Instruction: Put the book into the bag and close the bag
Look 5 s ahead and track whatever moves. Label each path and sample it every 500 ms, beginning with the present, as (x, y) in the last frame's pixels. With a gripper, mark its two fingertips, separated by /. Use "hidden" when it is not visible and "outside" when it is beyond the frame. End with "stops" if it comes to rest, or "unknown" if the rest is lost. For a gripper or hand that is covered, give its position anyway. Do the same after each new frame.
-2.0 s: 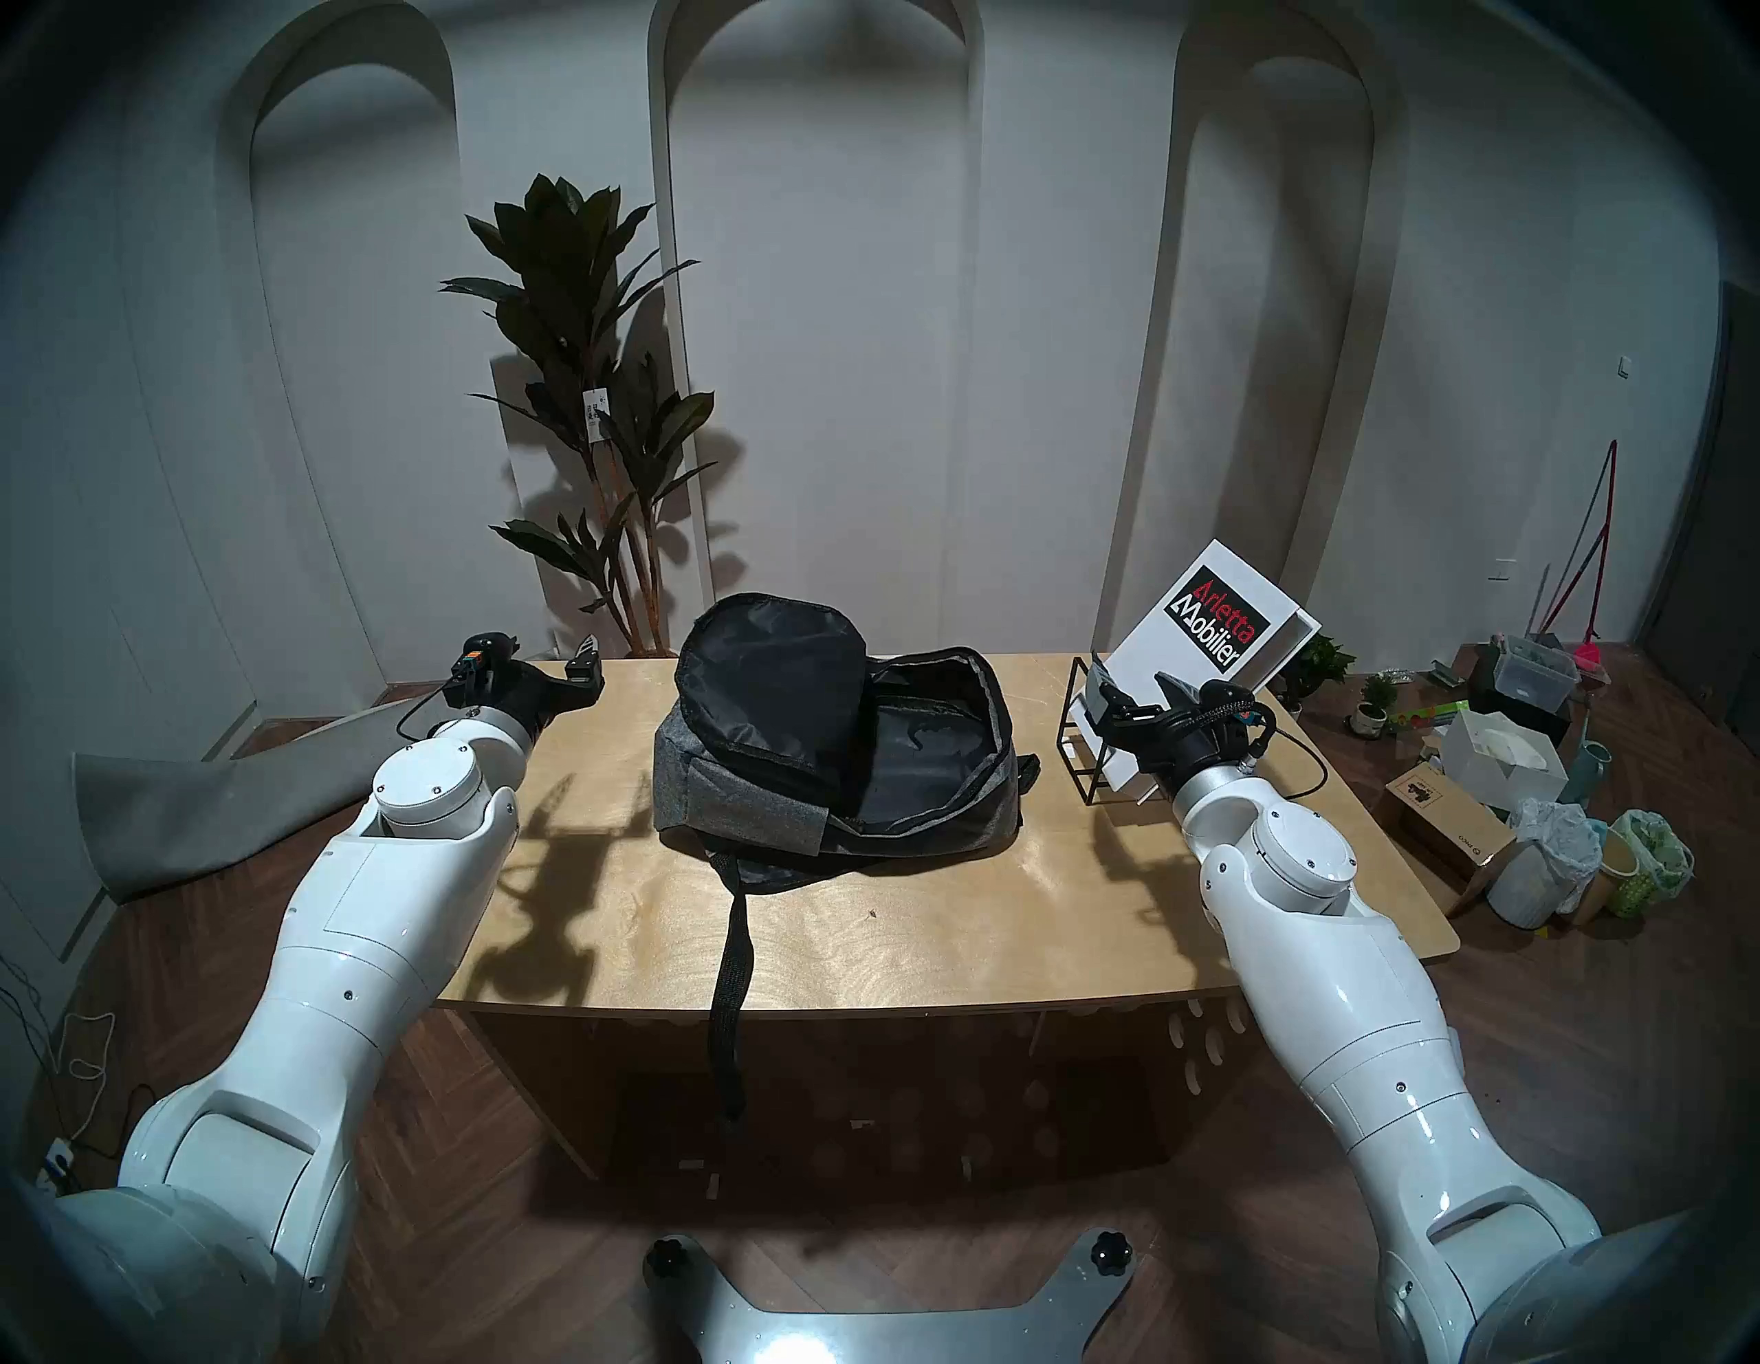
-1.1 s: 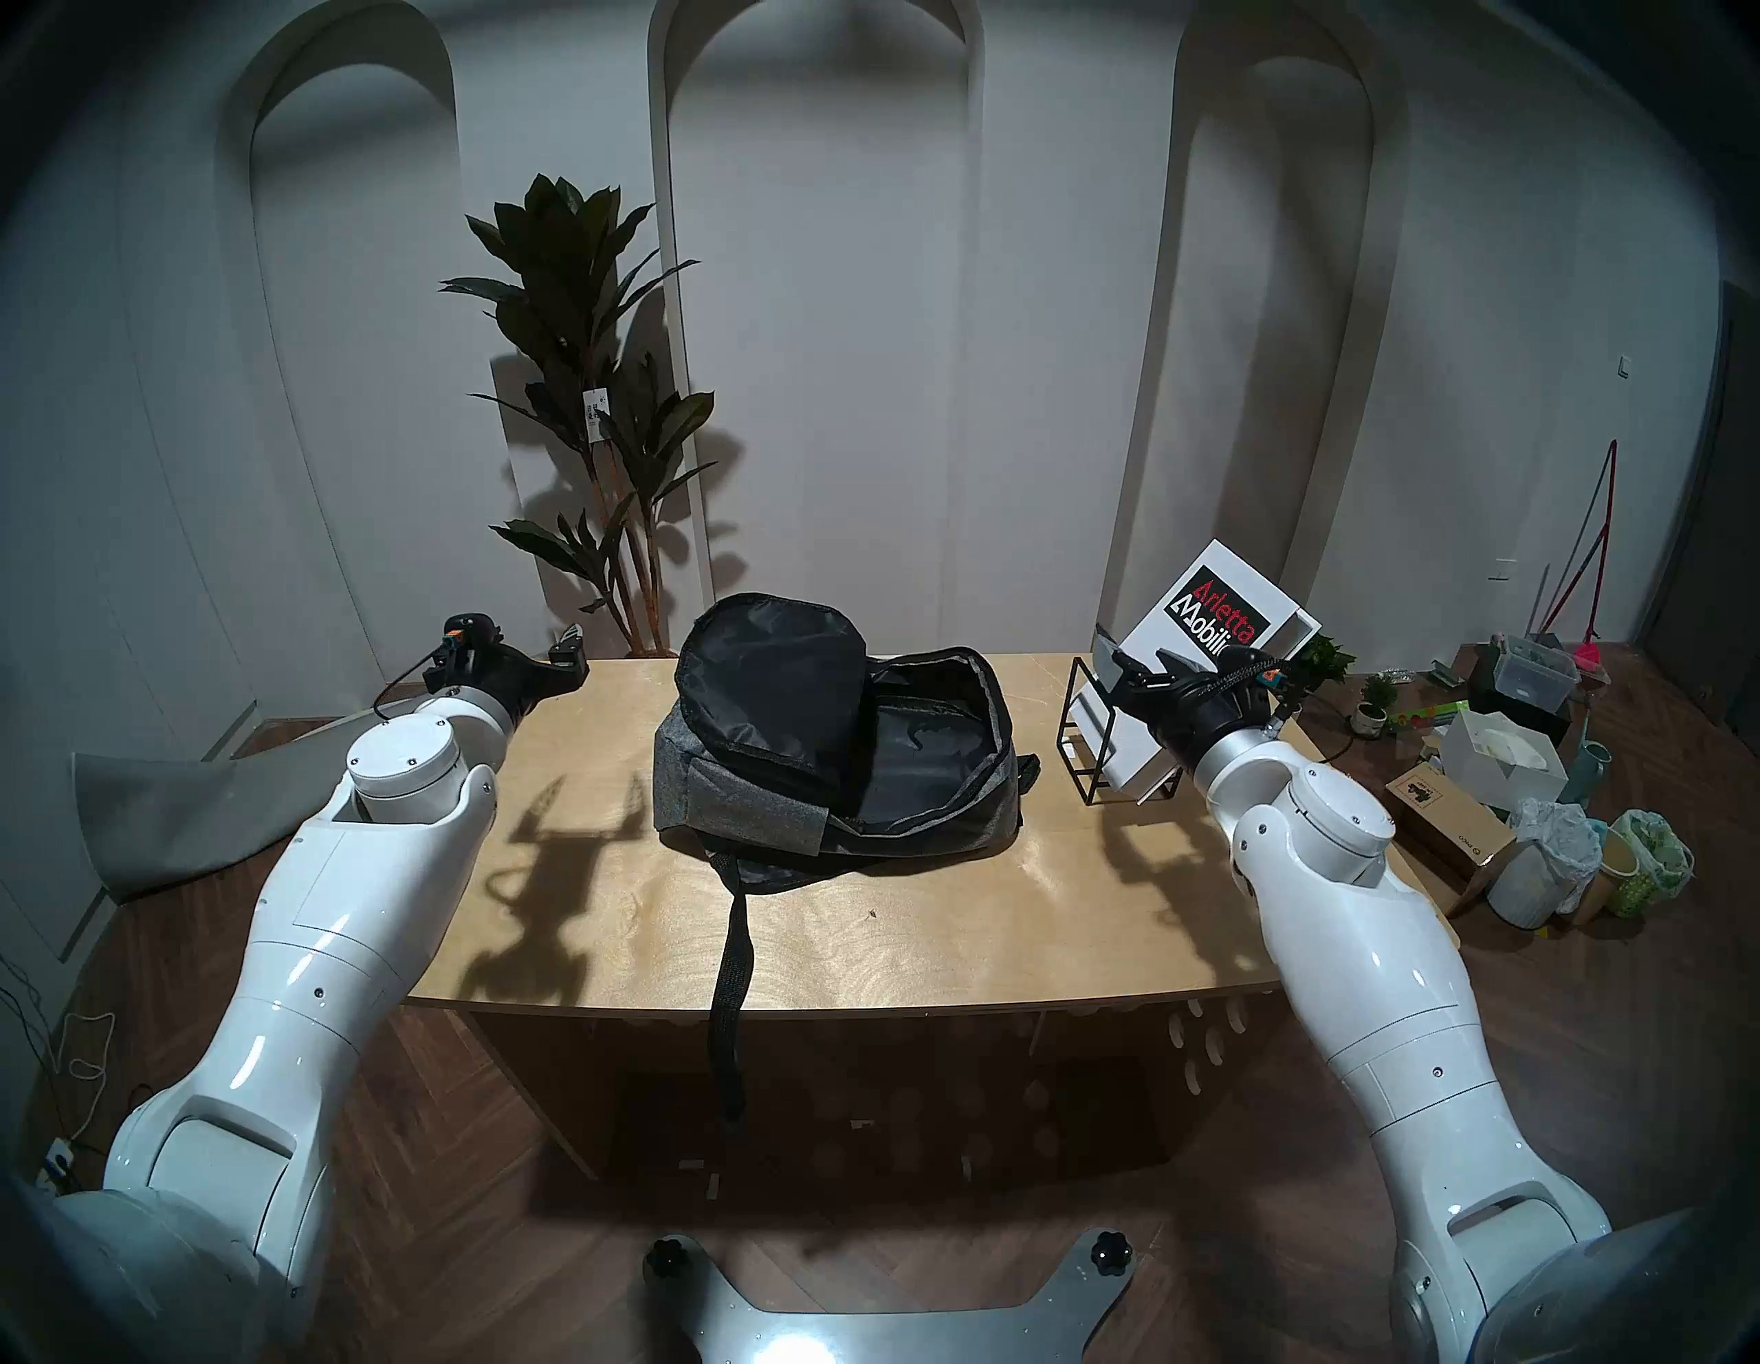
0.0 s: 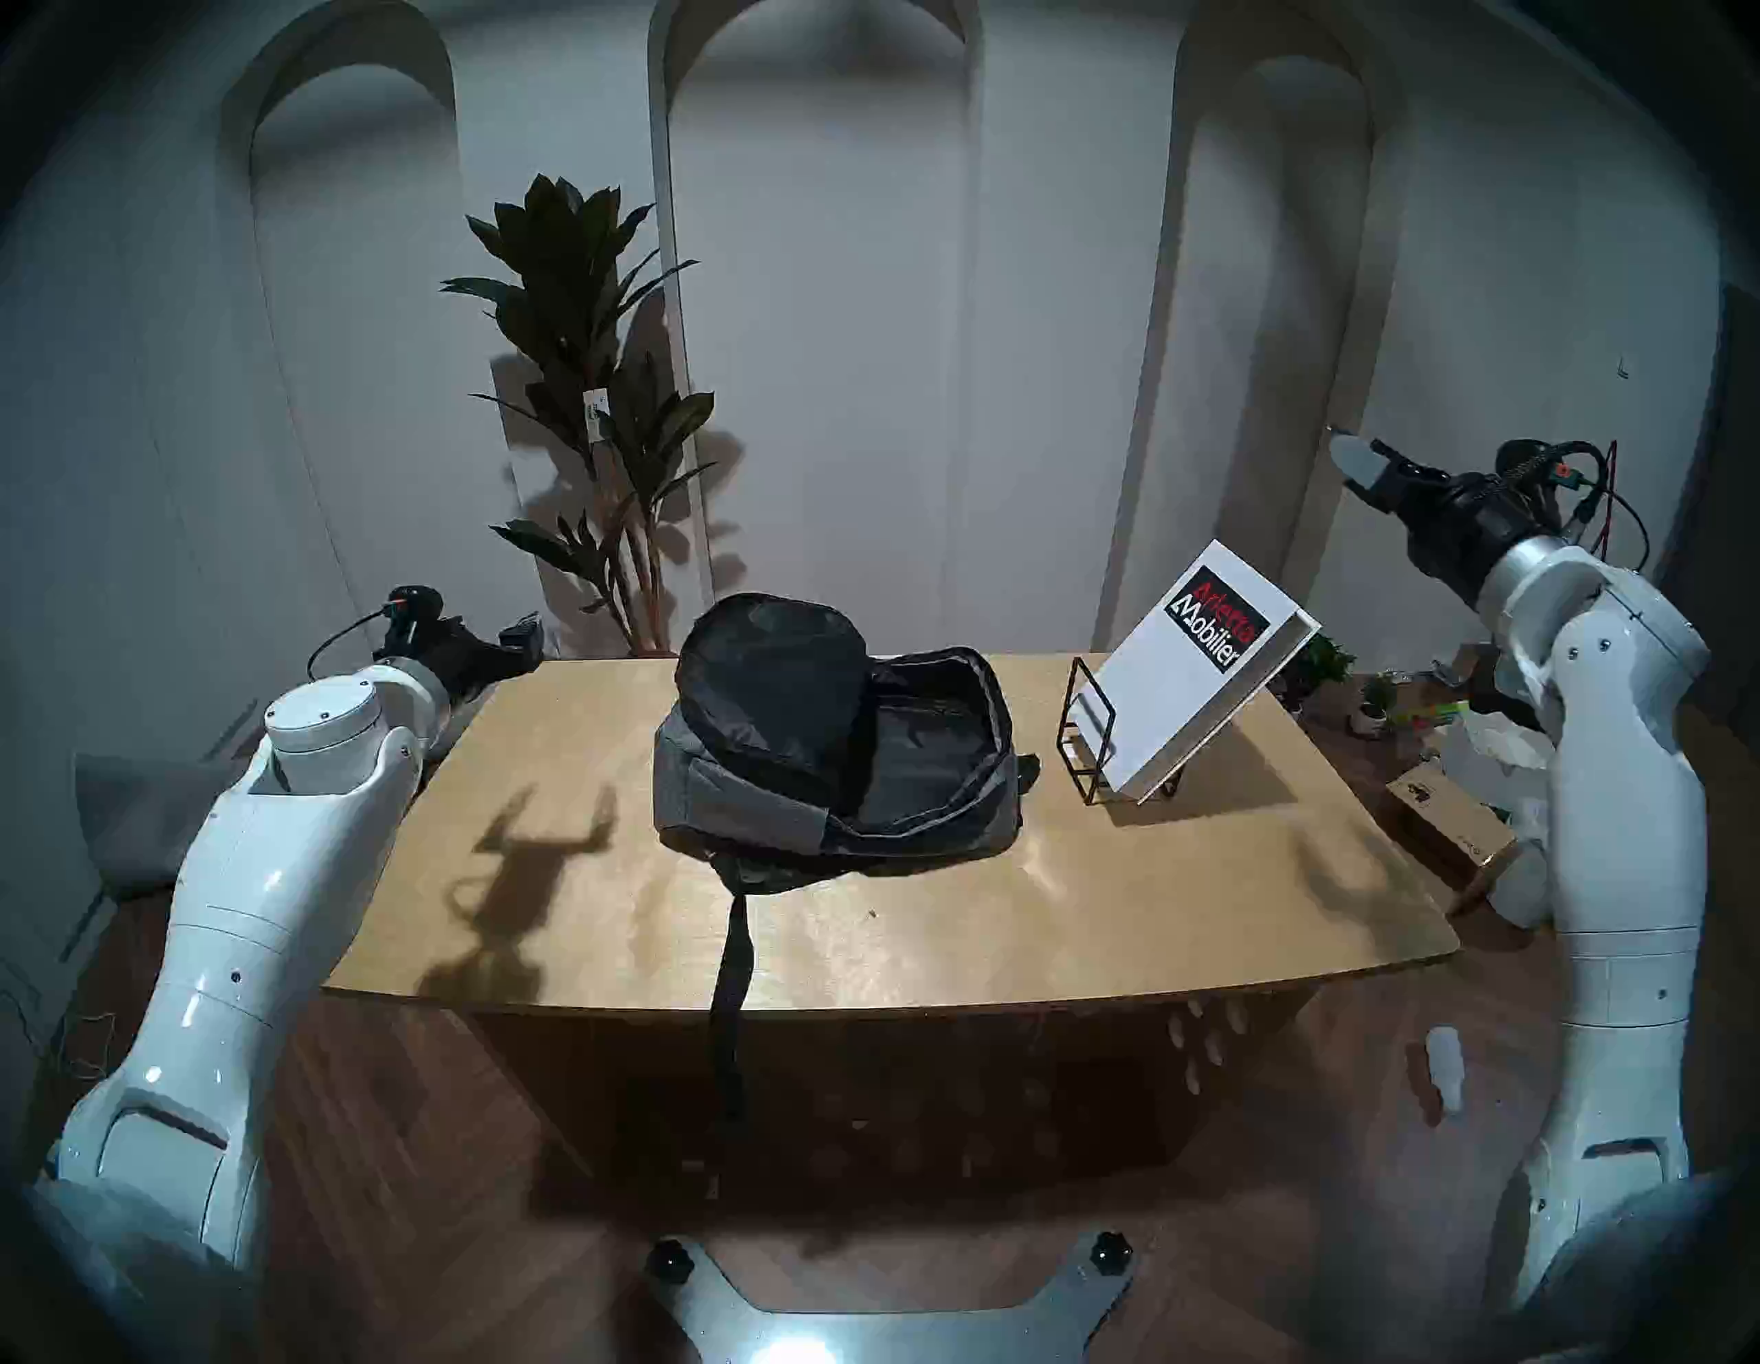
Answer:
white book: (1188, 671) (1188, 671) (1188, 671) (1188, 671) (1188, 673) (1188, 674) (1188, 674) (1186, 669) (1192, 657) (1217, 599) (1235, 520)
robot's left gripper: (464, 616)/(536, 616) (482, 599)/(548, 599) (506, 600)/(568, 606) stops
robot's right gripper: (1390, 479)/(1333, 447) (1412, 627)/(1363, 587) (1360, 644)/(1308, 610) (1352, 633)/(1296, 604) (1333, 652)/(1279, 626) (1309, 635)/(1258, 610) (1293, 628)/(1243, 603) (1278, 620)/(1252, 607) (1280, 607)/(1262, 597) (1314, 540)/(1296, 528) (1365, 439)/(1347, 424)

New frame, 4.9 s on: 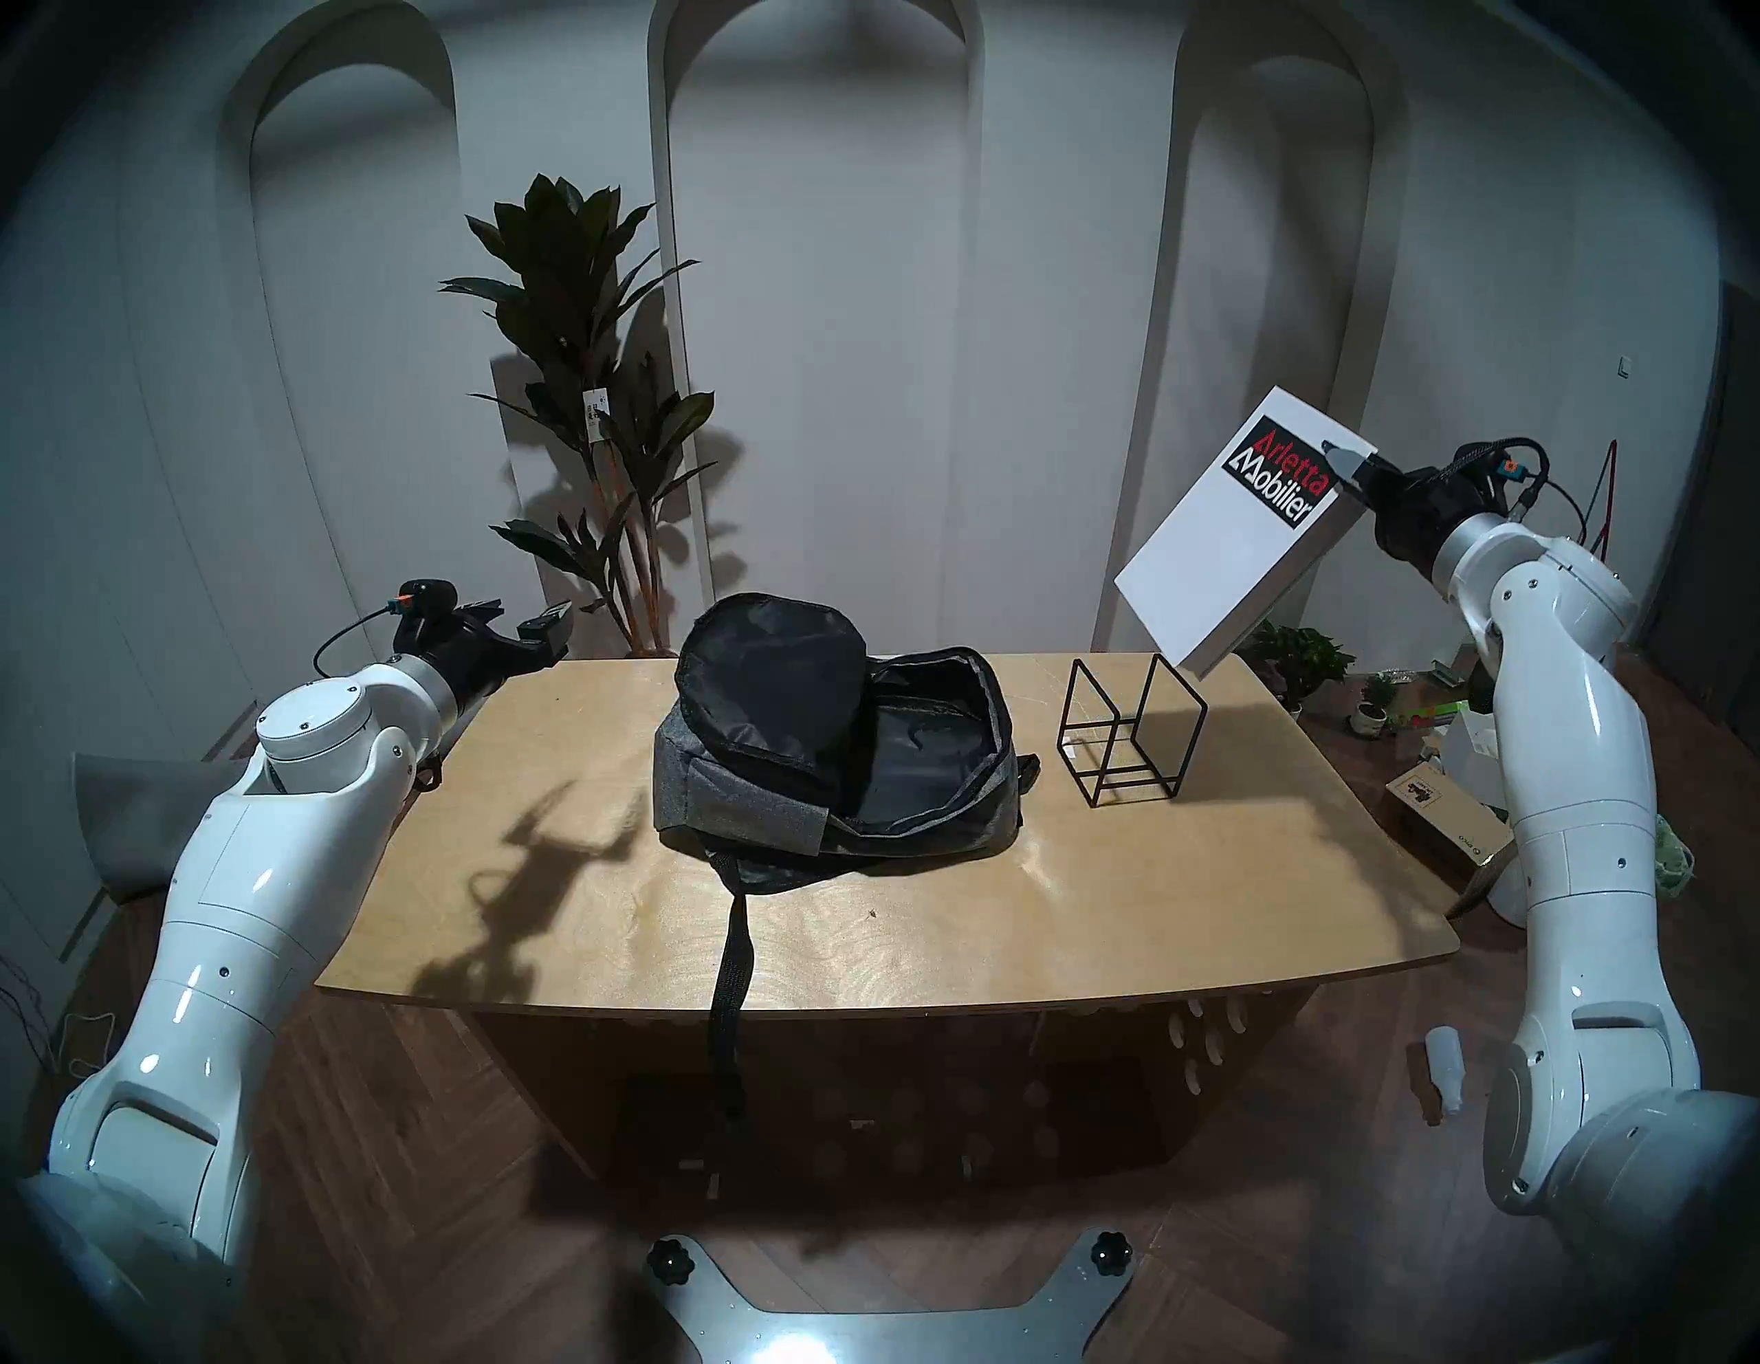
white book: (1243, 533) (1205, 467) (1117, 541) (1046, 599) (1000, 640) (962, 687) (936, 710) (916, 715) (906, 721) (897, 723) (889, 723)
robot's left gripper: (503, 599)/(570, 603) (502, 601)/(568, 603) (482, 603)/(549, 604) (467, 599)/(535, 599) (461, 602)/(529, 601) (455, 603)/(523, 602) (449, 609)/(516, 607) (436, 613)/(505, 610) (432, 628)/(499, 626) (429, 626)/(496, 624) (417, 621)/(484, 617)
robot's right gripper: (1355, 467)/(1337, 453) (1312, 416)/(1296, 399) (1210, 523)/(1196, 505) (1139, 568)/(1123, 551) (1093, 606)/(1078, 590) (1044, 659)/(1029, 643) (1014, 673)/(999, 657) (988, 682)/(973, 666) (989, 703)/(973, 686) (974, 706)/(958, 690) (969, 710)/(952, 694)

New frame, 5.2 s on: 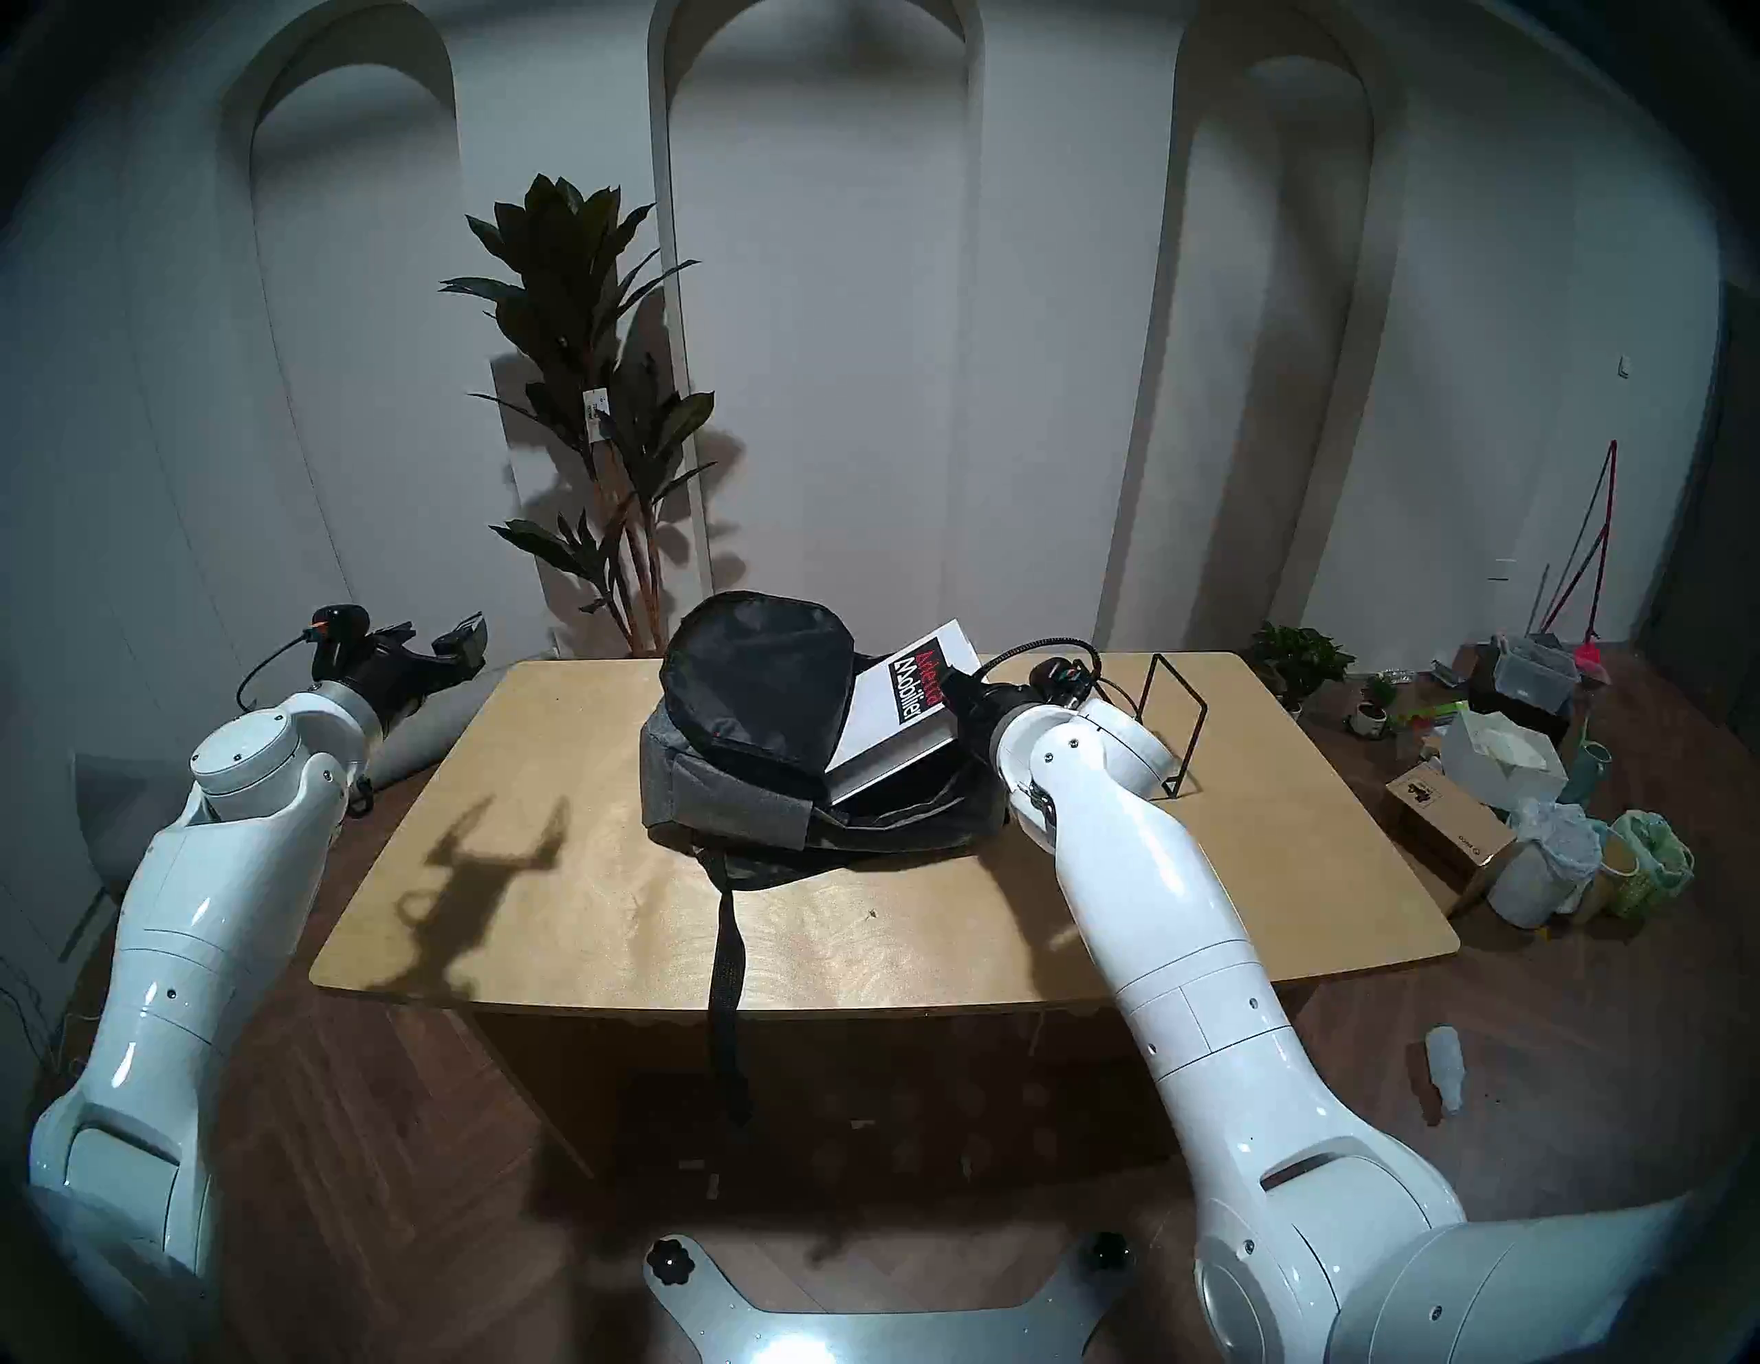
robot's right gripper: (965, 714)/(947, 698) (948, 727)/(931, 711) (946, 725)/(928, 709) (938, 730)/(921, 714) (936, 758)/(903, 729) (937, 751)/(888, 707) (949, 739)/(898, 697) (952, 750)/(897, 712) (985, 726)/(931, 686) (985, 721)/(933, 680) (961, 732)/(910, 692)

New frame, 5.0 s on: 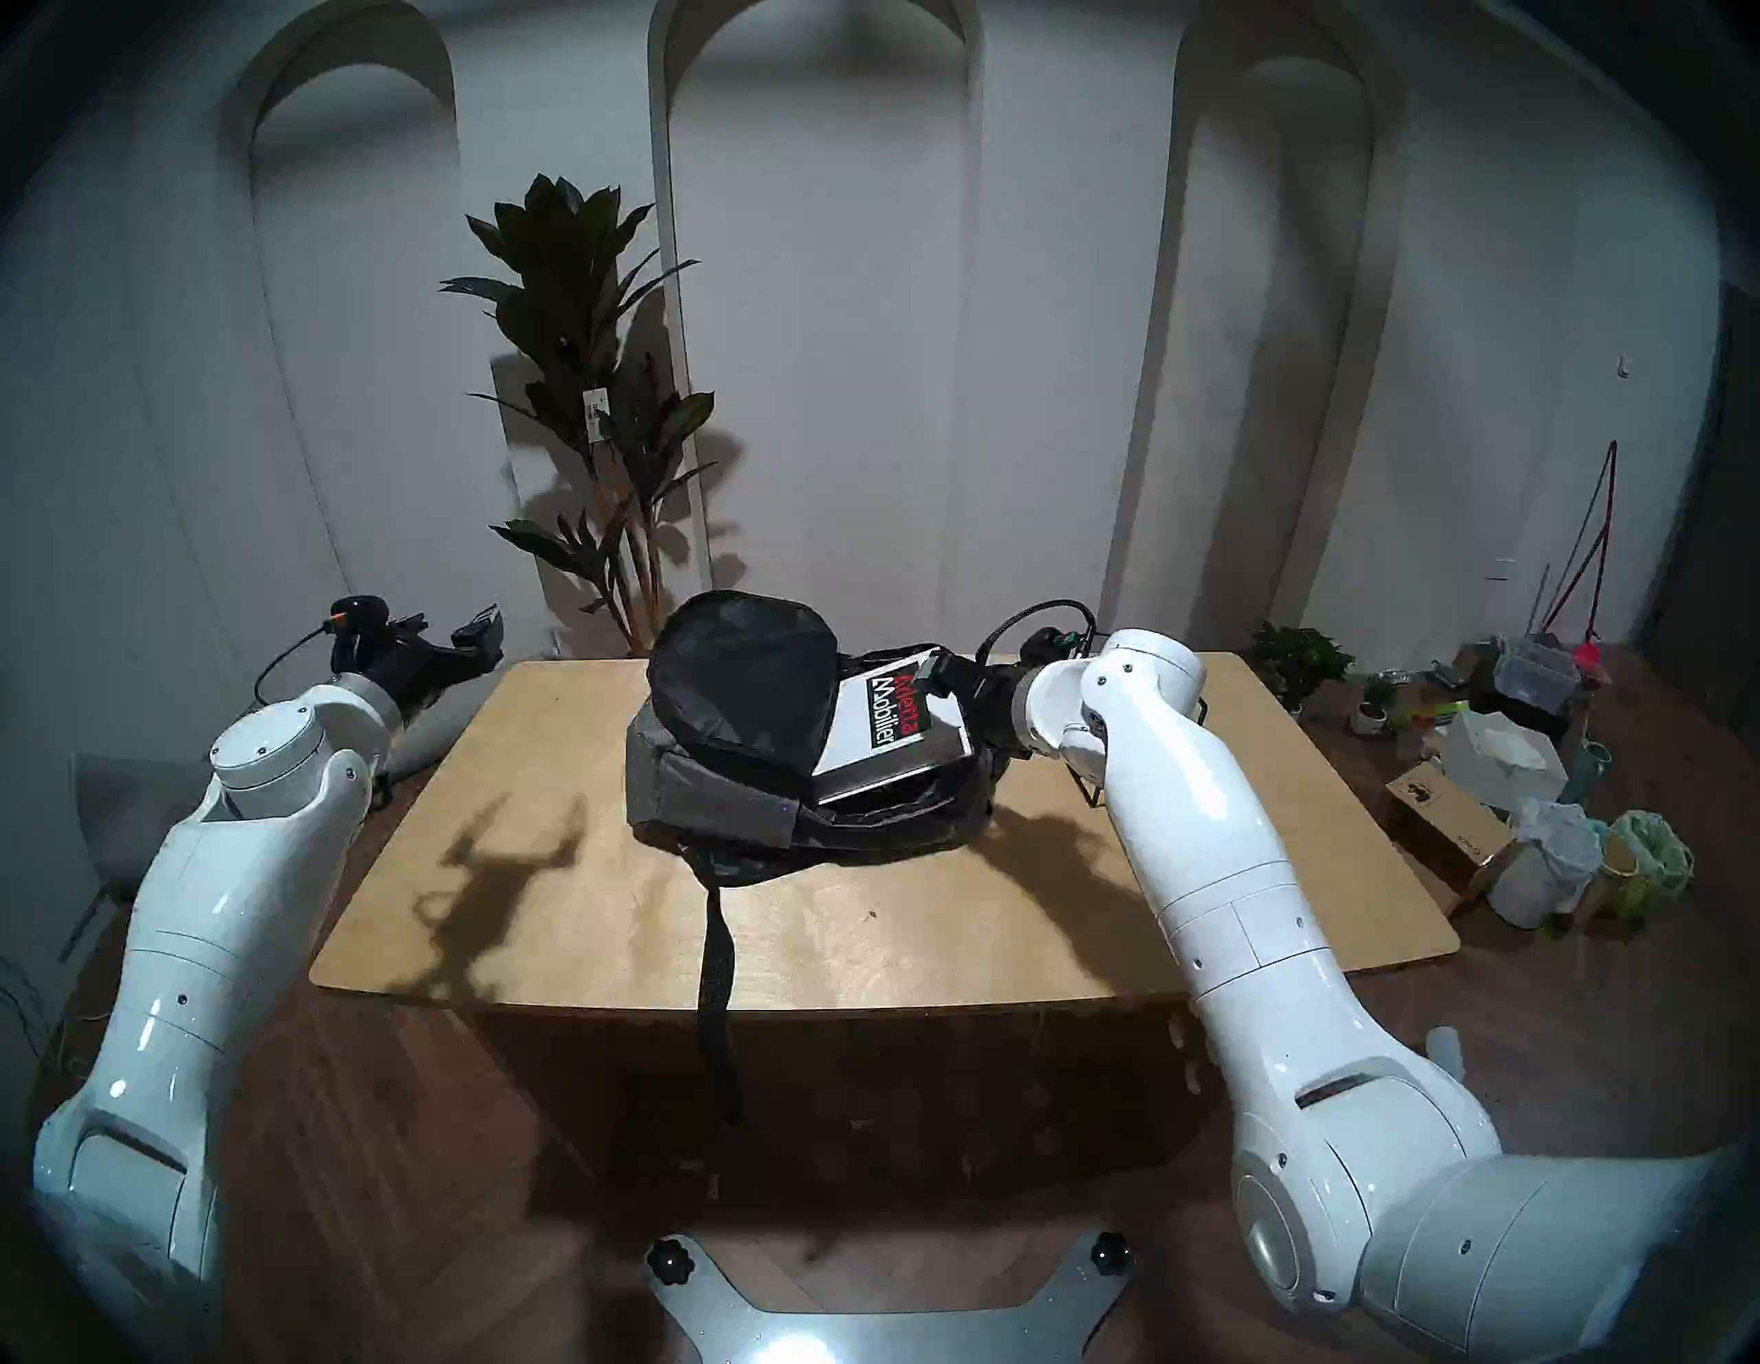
robot's left gripper: (425, 613)/(495, 609) (420, 611)/(491, 606) (410, 590)/(480, 581) (436, 578)/(508, 576) (467, 556)/(524, 525) (539, 598)/(585, 553) (591, 607)/(635, 559) (585, 618)/(622, 565) (625, 636)/(661, 585) (630, 649)/(665, 600) (647, 658)/(684, 612)
robot's right gripper: (963, 731)/(912, 691) (937, 730)/(887, 691) (972, 667)/(922, 626) (1084, 558)/(1031, 522) (1185, 526)/(1133, 492) (1244, 519)/(1193, 488) (1264, 510)/(1213, 485) (1243, 498)/(1194, 481) (1232, 478)/(1183, 462) stops

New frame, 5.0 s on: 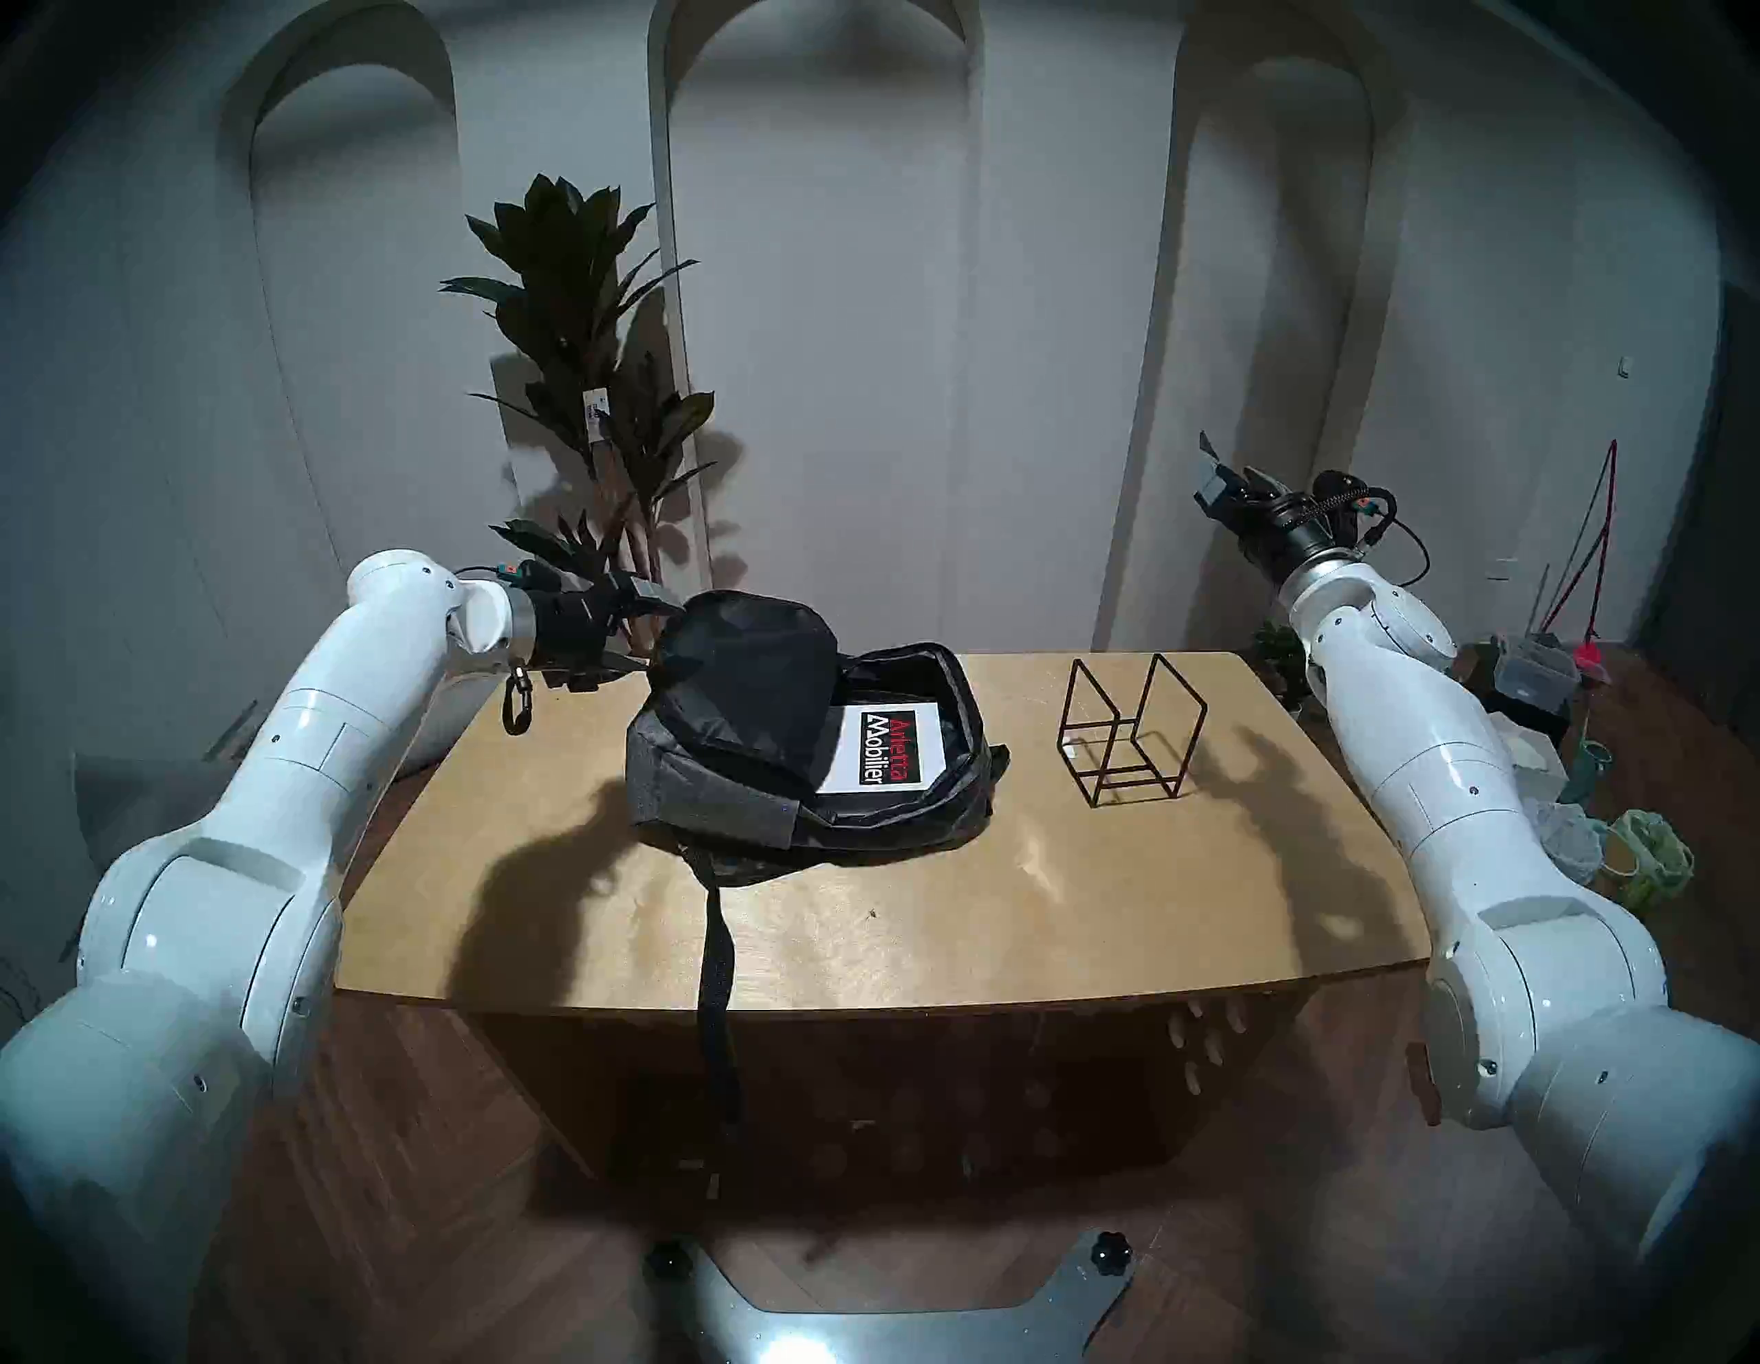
robot's left gripper: (647, 658)/(684, 612) (664, 653)/(702, 609) (679, 656)/(717, 614) (700, 640)/(714, 625) (747, 595)/(748, 594) (816, 593)/(817, 592) (852, 628)/(853, 627) (881, 627)/(882, 626) (914, 616)/(915, 615) (938, 642)/(939, 641) (954, 655)/(957, 653)
robot's right gripper: (1244, 473)/(1196, 456) (1254, 482)/(1205, 463) (1260, 484)/(1212, 464) (1267, 484)/(1220, 461) (1281, 485)/(1234, 461) (1300, 481)/(1254, 457) (1322, 485)/(1276, 461) (1348, 497)/(1302, 470) (1419, 467)/(1373, 435) (1408, 471)/(1350, 459) (1412, 461)/(1352, 457)

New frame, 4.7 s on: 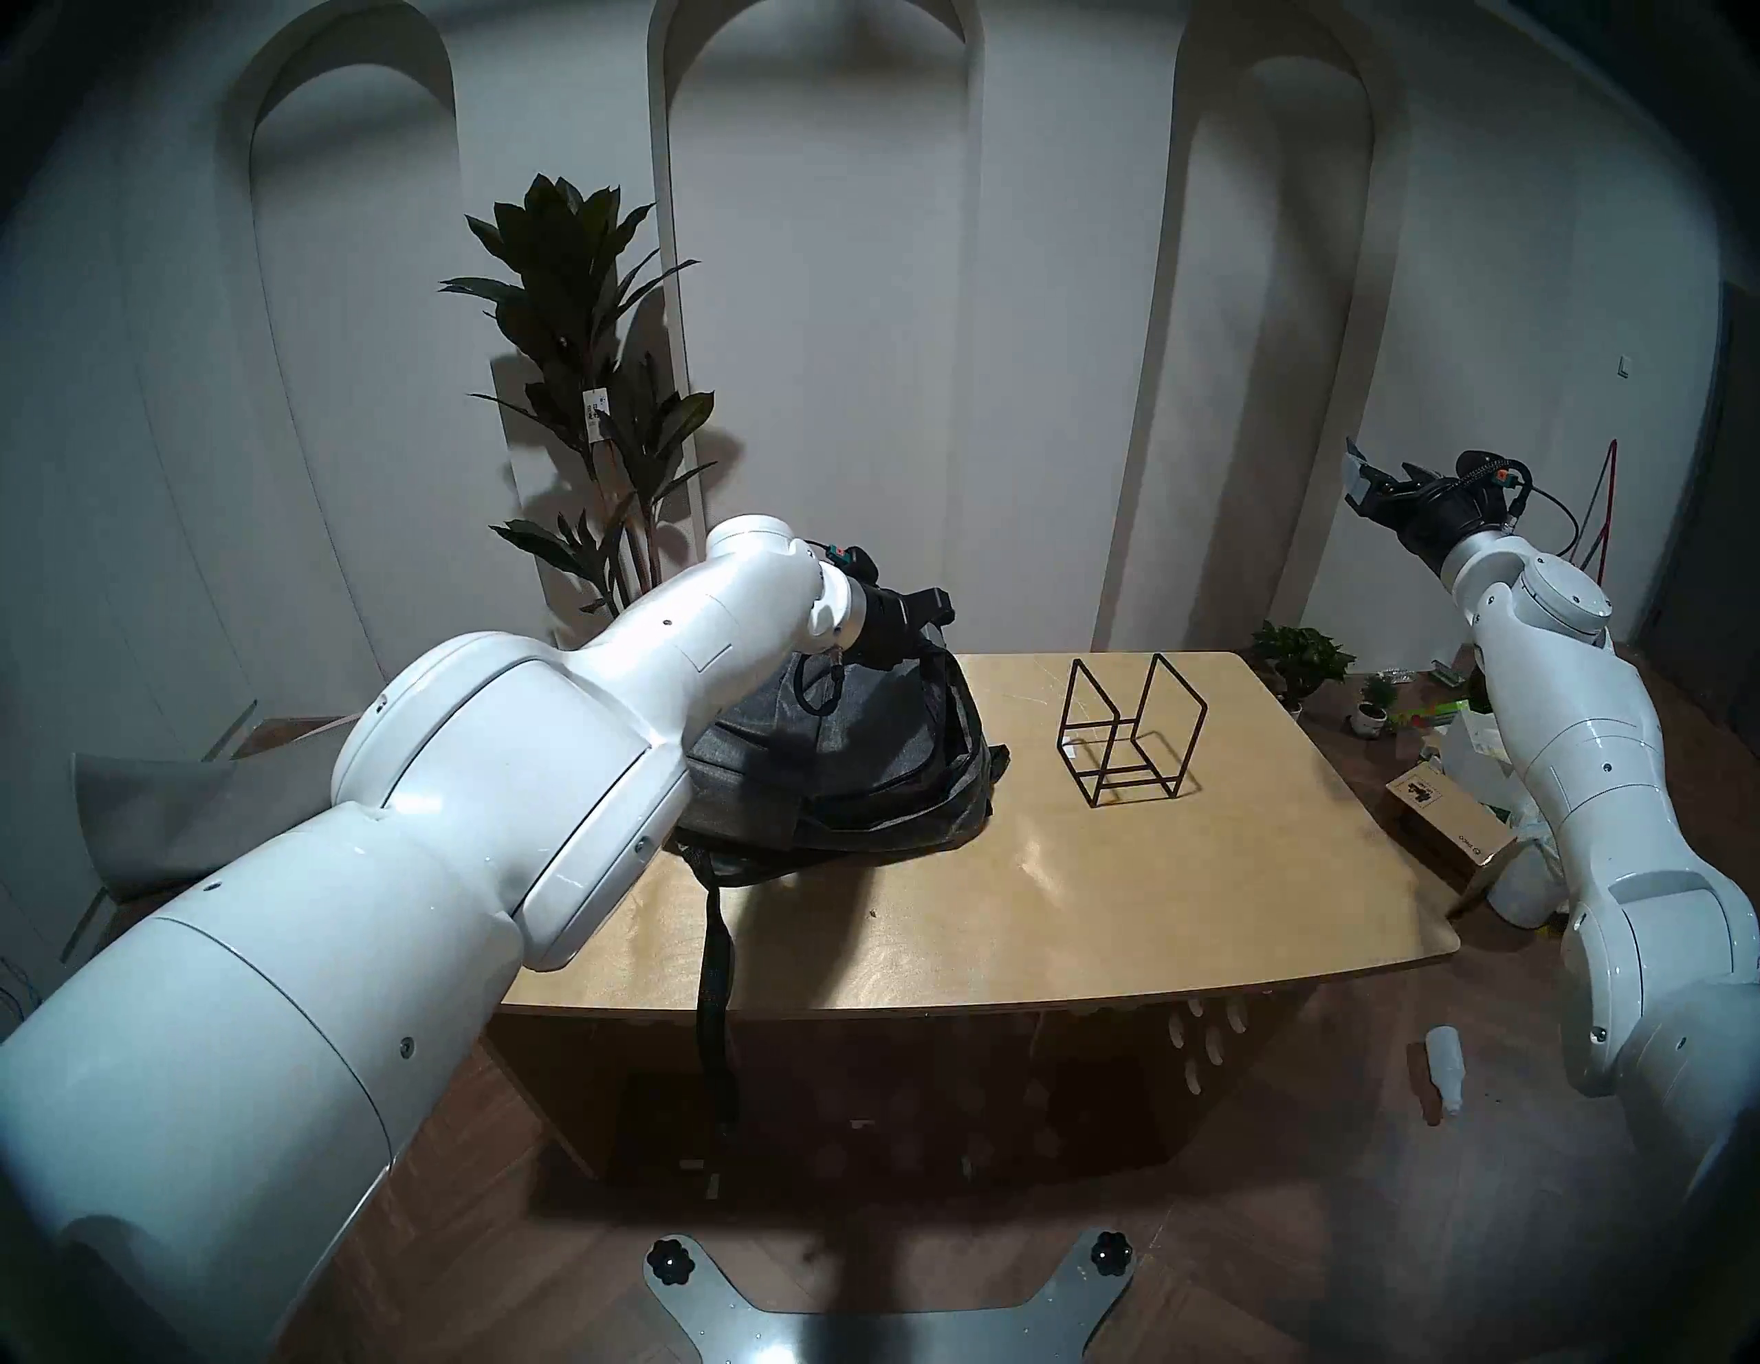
robot's left gripper: (944, 648)/(946, 647) (960, 658)/(971, 654) (956, 660)/(1017, 639) (855, 619)/(912, 595) (693, 564)/(753, 550) (610, 554)/(674, 556) (567, 533)/(633, 548) (534, 491)/(603, 502) (518, 494)/(587, 498) (537, 500)/(604, 508) (556, 521)/(620, 532)
robot's right gripper: (1407, 466)/(1347, 459) (1418, 459)/(1358, 455) (1432, 459)/(1373, 455) (1429, 454)/(1371, 447) (1319, 493)/(1263, 492) (1202, 538)/(1148, 544) (1151, 567)/(1096, 577) (1163, 576)/(1104, 579) (1172, 578)/(1111, 575) (1186, 582)/(1122, 575) (1181, 593)/(1117, 584)

